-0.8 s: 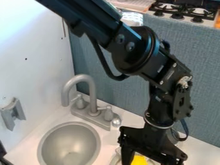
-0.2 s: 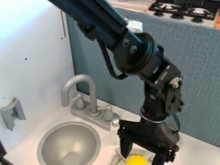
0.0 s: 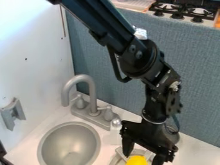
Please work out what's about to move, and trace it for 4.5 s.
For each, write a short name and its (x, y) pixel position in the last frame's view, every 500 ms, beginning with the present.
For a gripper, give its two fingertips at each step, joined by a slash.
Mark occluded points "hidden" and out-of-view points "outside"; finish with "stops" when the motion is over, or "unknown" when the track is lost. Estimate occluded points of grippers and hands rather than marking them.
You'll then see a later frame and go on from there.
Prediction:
yellow toy food: (136, 164) (136, 164) (135, 164) (133, 164) (134, 160) (157, 162) hidden hidden hidden hidden
black robot gripper: (126, 157)/(154, 164) (125, 160)/(151, 164) (122, 163)/(146, 164) (119, 164)/(143, 164) (121, 160)/(145, 164) (141, 162)/(168, 164) outside outside outside outside

